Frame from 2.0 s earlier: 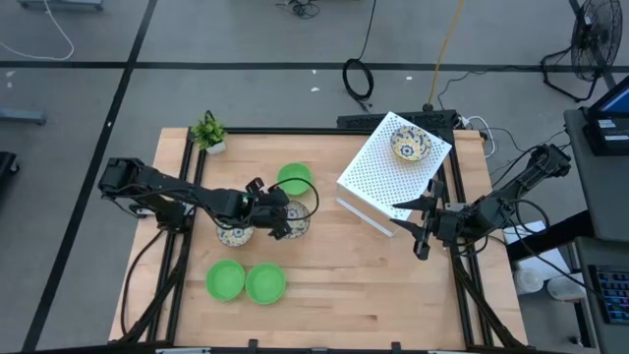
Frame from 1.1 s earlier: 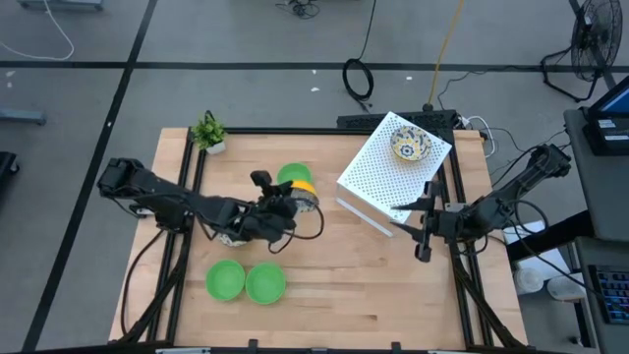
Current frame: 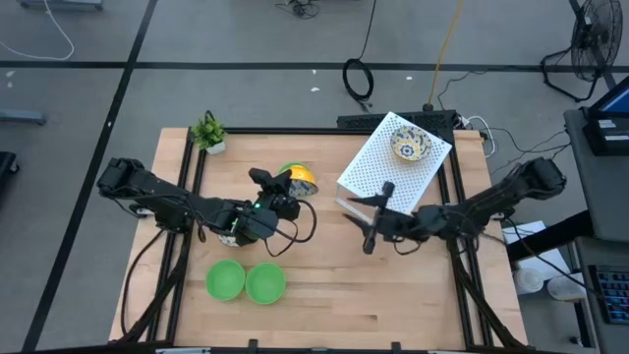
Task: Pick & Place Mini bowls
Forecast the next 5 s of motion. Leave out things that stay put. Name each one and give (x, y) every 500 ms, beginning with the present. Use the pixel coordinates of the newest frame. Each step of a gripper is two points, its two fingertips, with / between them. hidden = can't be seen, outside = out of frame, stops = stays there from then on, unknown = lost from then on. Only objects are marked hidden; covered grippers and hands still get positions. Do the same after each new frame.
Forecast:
yellow patterned mini bowl: (300, 181) (302, 184) (301, 184) (302, 179) (305, 180) (309, 182) (325, 176) (363, 142) (388, 113) (410, 125) (413, 136)
robot's left gripper: (291, 169)/(292, 169) (293, 173)/(293, 173) (291, 172)/(291, 172) (294, 173)/(294, 173) (301, 178)/(303, 181) (310, 190)/(316, 202) (309, 196)/(314, 210) (309, 193)/(314, 205) stops
robot's right gripper: (342, 213)/(347, 199) (327, 204)/(331, 187) (310, 200)/(315, 184) (308, 175)/(316, 160) (314, 161)/(314, 160) (313, 167)/(314, 167) (328, 163)/(328, 162) (374, 121)/(374, 121) (395, 98)/(396, 97) (422, 115)/(423, 115) (422, 128)/(423, 127)

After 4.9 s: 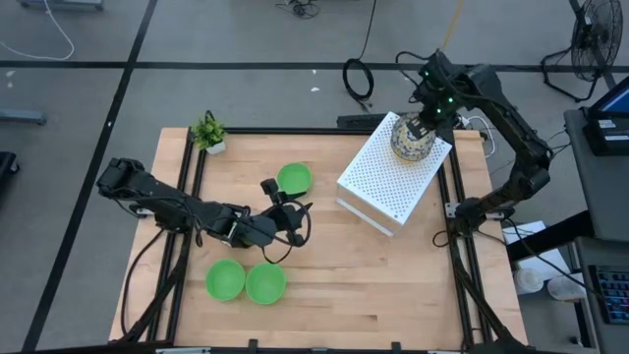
robot's left gripper: (307, 191)/(312, 201) (307, 191)/(312, 201) (307, 191)/(312, 201) (307, 191)/(312, 201) (307, 191)/(312, 201) (307, 191)/(312, 201) (307, 191)/(312, 201) (307, 191)/(312, 201) (306, 190)/(311, 200) (300, 187)/(305, 197) (269, 187)/(275, 197)
robot's right gripper: (423, 126)/(424, 126) (419, 129)/(420, 128) (418, 130)/(422, 127) (415, 128)/(423, 121) (416, 128)/(418, 125) (403, 137)/(403, 137) (407, 150)/(407, 150) (412, 144)/(412, 144) (407, 128)/(407, 128) (371, 150)/(371, 150) (354, 225)/(354, 225)

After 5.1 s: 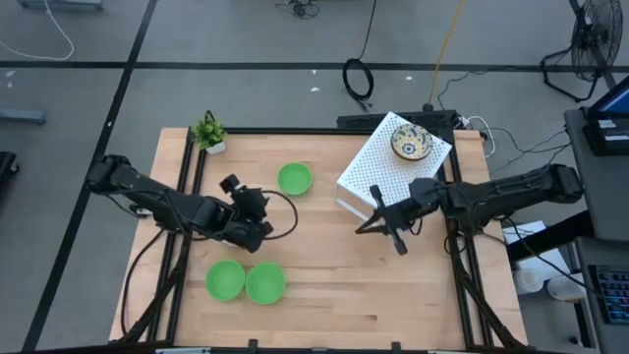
robot's left gripper: (263, 188)/(269, 197) (226, 221)/(235, 225) (210, 233)/(219, 236) (213, 228)/(223, 230) (213, 228)/(223, 230) (214, 227)/(223, 229) (213, 230)/(222, 232) (215, 225)/(224, 226) stops

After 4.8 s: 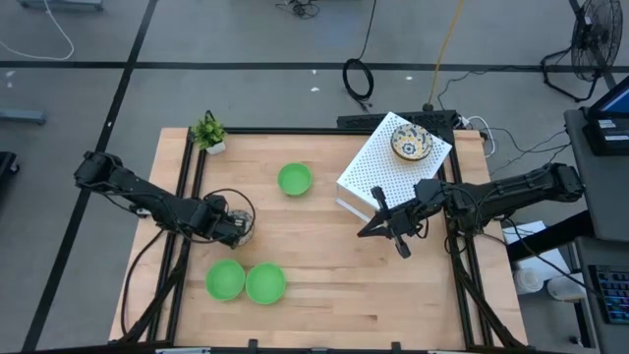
yellow patterned mini bowl: (236, 227) (242, 225) (239, 225) (242, 224) (243, 224) (243, 224) (243, 224) (247, 223) (264, 216) (285, 204) (286, 183)
robot's left gripper: (217, 223)/(225, 224) (221, 222)/(223, 222) (220, 222)/(223, 222) (221, 221)/(223, 222) (221, 221)/(224, 222) (222, 221)/(224, 221) (222, 221)/(224, 222) (228, 215)/(229, 215) (245, 202)/(245, 203) (275, 188)/(276, 189) (272, 170)/(272, 171)

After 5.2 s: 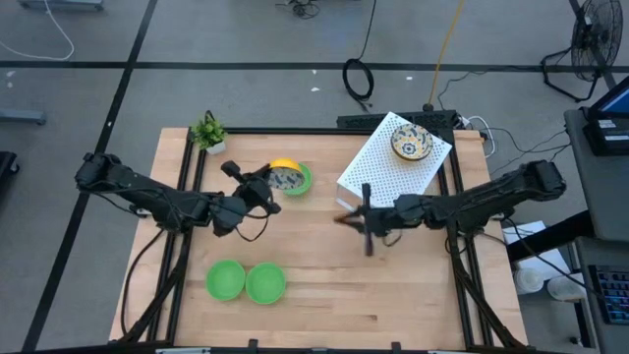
yellow patterned mini bowl: (285, 175) (297, 178) (298, 178) (298, 177) (301, 176) (304, 182) (310, 184) (325, 173) (352, 132) (388, 112) (412, 126)
robot's left gripper: (271, 164)/(271, 164) (284, 171)/(284, 171) (286, 172)/(286, 173) (286, 173)/(286, 173) (286, 175)/(287, 176) (301, 194)/(303, 199) (299, 204)/(302, 209) (294, 201)/(297, 206) stops
robot's right gripper: (333, 219)/(333, 219) (325, 200)/(330, 186) (318, 196)/(324, 180) (309, 185)/(316, 170) (314, 170)/(316, 166) (313, 173)/(313, 173) (317, 173)/(317, 173) (338, 157)/(338, 157) (366, 114)/(366, 114) (401, 101)/(401, 101) (426, 115)/(426, 115)

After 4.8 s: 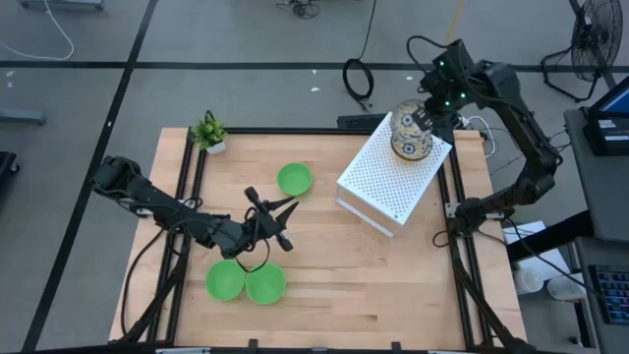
yellow patterned mini bowl: (412, 121) (412, 133) (411, 139) stops
robot's left gripper: (295, 196)/(298, 201) (295, 196)/(298, 201) (295, 196)/(298, 201) (295, 196)/(298, 201) (295, 196)/(298, 201) (295, 197)/(298, 202) (295, 196)/(298, 201) (295, 196)/(298, 200) (295, 196)/(298, 200) (292, 189)/(295, 193) (294, 183)/(296, 187)
robot's right gripper: (424, 112)/(424, 112) (425, 123)/(425, 123) (422, 129)/(423, 129) (423, 127)/(427, 125) (420, 130)/(427, 124) (422, 129)/(422, 129) (416, 141)/(416, 141) (415, 137)/(415, 137) (406, 147)/(406, 147) (405, 137)/(405, 137) (382, 113)/(382, 113)

